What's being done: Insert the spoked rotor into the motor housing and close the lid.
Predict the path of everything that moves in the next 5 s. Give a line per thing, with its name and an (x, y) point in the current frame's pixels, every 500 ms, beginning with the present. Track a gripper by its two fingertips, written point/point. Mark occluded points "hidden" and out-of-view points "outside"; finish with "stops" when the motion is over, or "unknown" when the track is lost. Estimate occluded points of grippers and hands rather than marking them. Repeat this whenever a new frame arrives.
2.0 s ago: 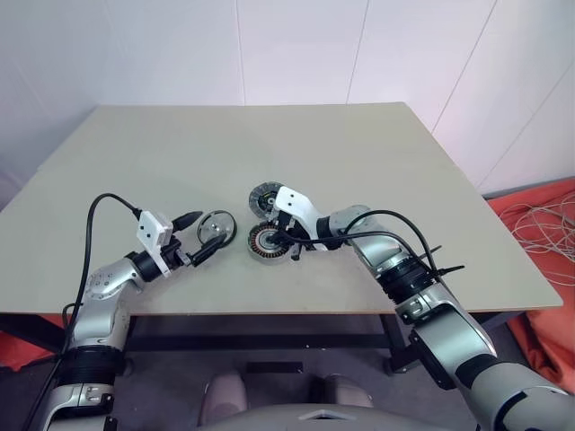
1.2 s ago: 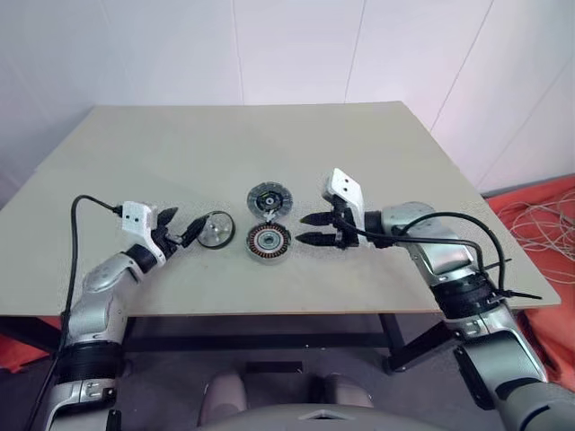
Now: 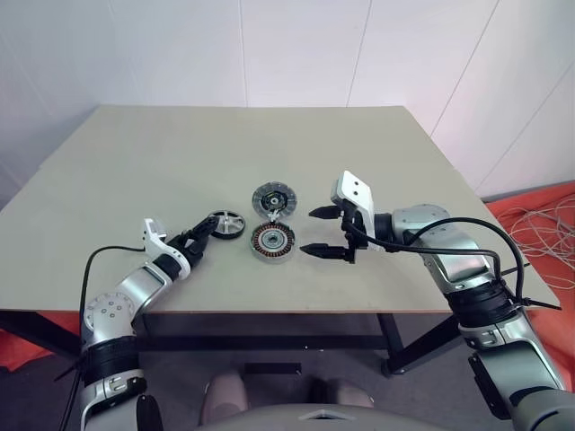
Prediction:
spoked metal rotor: (226, 224) (227, 222) (214, 238) (258, 222) (273, 216) (271, 223) (271, 229) (273, 231) (273, 234) (272, 238) (270, 239)
left gripper: (218, 216)/(216, 224) (222, 217)/(219, 224) (209, 234)/(206, 241) (250, 218)/(248, 225) (265, 212)/(262, 220) (263, 218)/(260, 225) (264, 224)/(261, 231) (266, 224)/(262, 235) (267, 223)/(260, 244) (261, 232)/(252, 257) (229, 223)/(221, 233)

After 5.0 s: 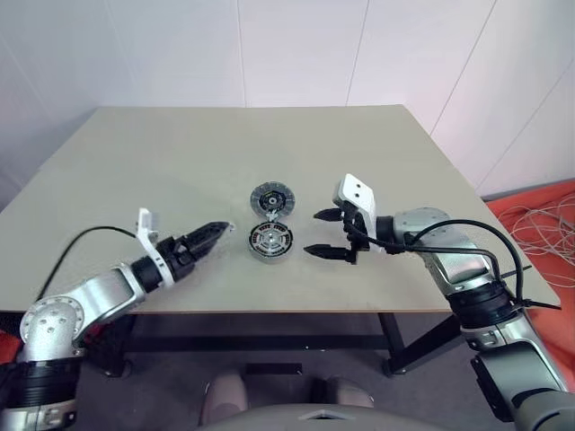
spoked metal rotor: (270, 239) (270, 239) (269, 239) (267, 239) (264, 239) (265, 238) (268, 235) (261, 236) (260, 242) stops
round motor housing: (270, 243) (270, 243) (269, 243) (267, 242) (264, 242) (265, 242) (268, 238) (261, 240) (260, 246) stops
gray hinged motor lid: (272, 200) (272, 200) (270, 200) (269, 200) (266, 200) (269, 200) (286, 200) (282, 203) (275, 208) stops
left gripper: (229, 223)/(221, 233) (184, 213)/(189, 221) (172, 201)/(199, 213) (181, 207)/(208, 223) (190, 210)/(216, 225) (191, 211)/(218, 226) (191, 211)/(218, 225) (194, 210)/(221, 225) (200, 212)/(227, 227) (195, 211)/(222, 225) (193, 210)/(220, 224)
right gripper: (313, 215)/(303, 249) (290, 228)/(286, 240) (263, 241)/(261, 246) (281, 233)/(280, 238) (282, 227)/(294, 264) (277, 228)/(298, 259) (274, 224)/(289, 250) (267, 228)/(276, 251) (268, 231)/(277, 255) (271, 231)/(291, 261) (270, 229)/(294, 261)

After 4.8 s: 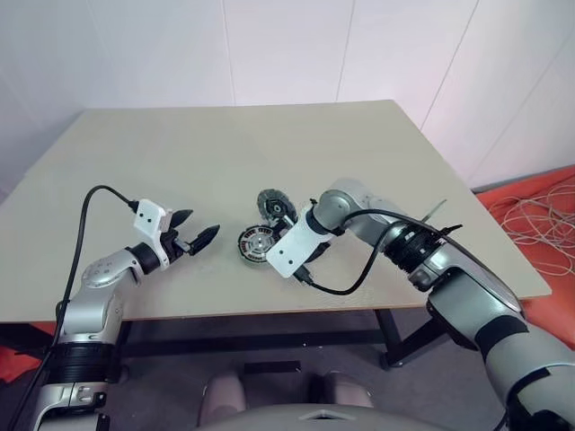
round motor housing: (259, 246) (263, 244) (266, 241) (268, 241) (269, 241) (268, 242) stops
gray hinged motor lid: (277, 207) hidden hidden (294, 213) (295, 213) (292, 213) (286, 214) (275, 222) (267, 237) stops
left gripper: (193, 210)/(220, 224) (193, 209)/(220, 224) (194, 208)/(221, 223) (194, 207)/(221, 222) (193, 207)/(220, 222) (191, 215)/(217, 230) (188, 224)/(213, 242) (188, 227)/(212, 248) (192, 225)/(217, 245) stops
right gripper: (273, 230)/(297, 262) (266, 227)/(288, 258) (259, 224)/(279, 254) (263, 214)/(278, 244) (286, 160)/(287, 182) (324, 148)/(319, 158) (301, 186)/(299, 192) (279, 214)/(279, 218) (268, 229)/(268, 232) (269, 219)/(259, 240) (268, 219)/(257, 247)

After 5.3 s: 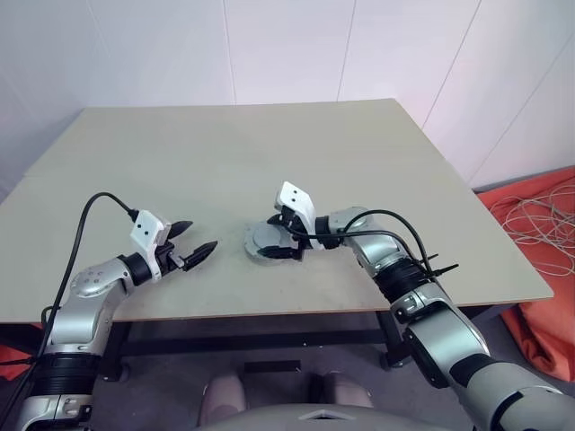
left gripper: (193, 222)/(218, 241) (193, 222)/(218, 241) (194, 221)/(219, 240) (194, 220)/(219, 239) (195, 219)/(219, 239) (215, 222)/(232, 236) (237, 224)/(247, 231) (256, 225)/(258, 228) stops
right gripper: (267, 221)/(257, 251) (265, 223)/(256, 249) (265, 222)/(256, 248) (265, 222)/(257, 248) (265, 222)/(257, 248) (265, 222)/(256, 250) (264, 222)/(255, 253) (273, 217)/(261, 247) (315, 189)/(296, 203) (296, 237)/(285, 215) (294, 247)/(283, 231)

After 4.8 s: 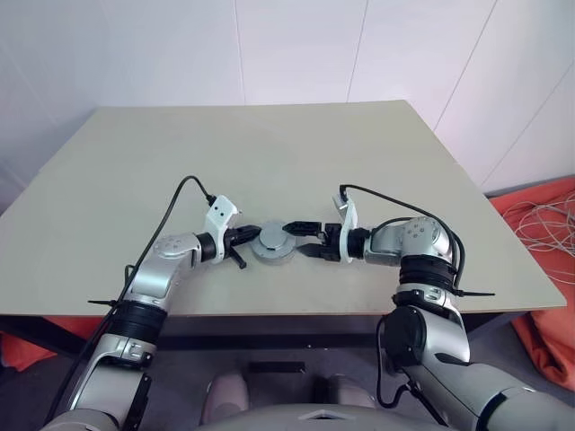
round motor housing: (273, 244) (271, 242) (267, 242) (265, 231) (266, 217) (262, 205) (253, 206) (250, 205) (246, 203) (219, 198) (172, 200)
gray hinged motor lid: (273, 239) (271, 237) (267, 237) (264, 225) (265, 211) (261, 201) (253, 202) (250, 201) (246, 199) (219, 194) (172, 196)
left gripper: (259, 226)/(261, 229) (256, 225)/(259, 228) (253, 223)/(257, 225) (214, 209)/(214, 214) (213, 199)/(215, 214) (231, 198)/(235, 221) (241, 195)/(240, 225) (244, 195)/(239, 225) (240, 193)/(235, 223) (213, 188)/(211, 217) (164, 190)/(168, 211)
right gripper: (296, 248)/(282, 227) (291, 246)/(285, 238) (288, 245)/(283, 236) (287, 234)/(282, 224) (289, 221)/(283, 211) (286, 211)/(281, 200) (279, 211)/(274, 200) (277, 210)/(272, 199) (280, 212)/(273, 196) (298, 228)/(285, 209) (300, 225)/(286, 210)

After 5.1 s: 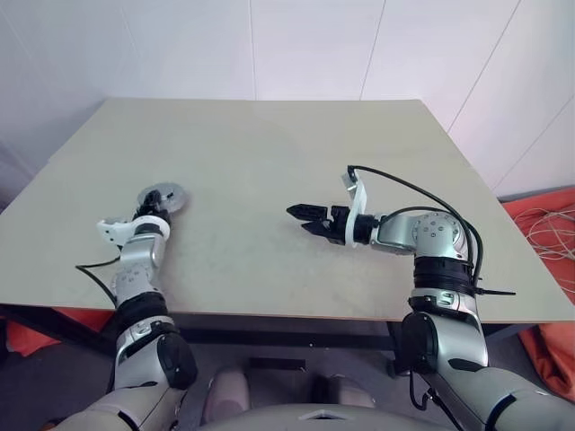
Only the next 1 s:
round motor housing: (163, 200) (170, 206) (172, 208)
gray hinged motor lid: (163, 197) (171, 203) (172, 206)
left gripper: (155, 190)/(159, 210) (162, 192)/(166, 215) (167, 198)/(172, 222)

